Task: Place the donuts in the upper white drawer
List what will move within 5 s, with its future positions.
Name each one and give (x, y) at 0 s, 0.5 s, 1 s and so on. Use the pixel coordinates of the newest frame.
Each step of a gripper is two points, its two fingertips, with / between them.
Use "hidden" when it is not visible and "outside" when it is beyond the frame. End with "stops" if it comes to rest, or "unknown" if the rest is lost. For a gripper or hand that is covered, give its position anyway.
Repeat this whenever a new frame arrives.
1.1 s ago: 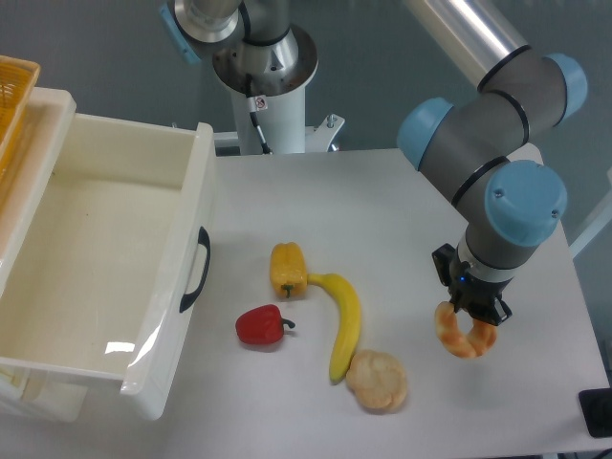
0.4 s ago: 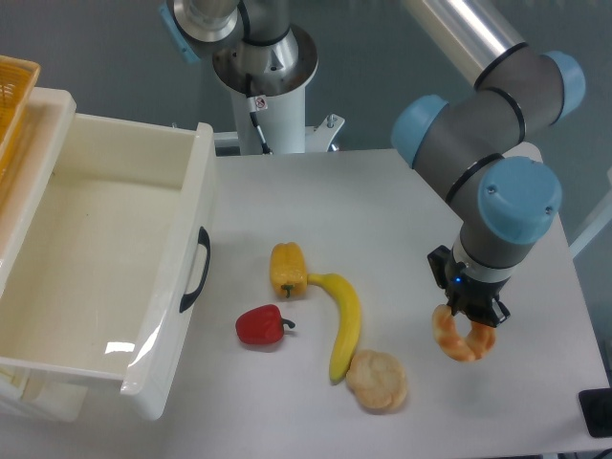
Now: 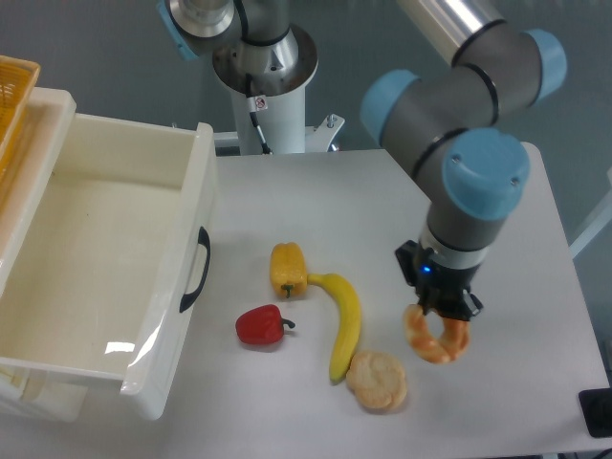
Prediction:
orange glazed donut: (436, 334) (333, 324) (248, 300) (166, 272) (118, 256) (109, 256) (117, 263) (113, 259) (112, 262) (97, 279) (32, 296)
gripper: (427, 306)/(427, 306) (319, 300)/(319, 300) (215, 271)/(215, 271) (153, 243)/(153, 243) (107, 229)/(107, 229) (104, 235)/(92, 214) (114, 238)/(85, 186) (116, 238)/(87, 186) (98, 232)/(71, 179) (161, 265)/(127, 214) (184, 266)/(147, 217)

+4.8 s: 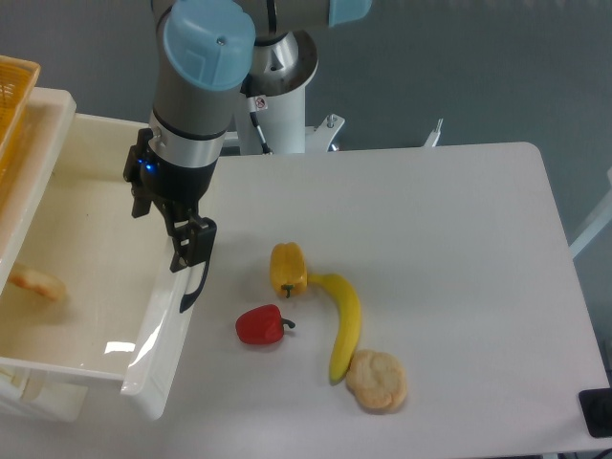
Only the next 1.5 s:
orange glazed donut: (32, 281) (30, 327) stops
gripper: (181, 267)/(145, 217) (267, 273)/(220, 230) (396, 304)/(343, 268) (466, 293)/(420, 258)

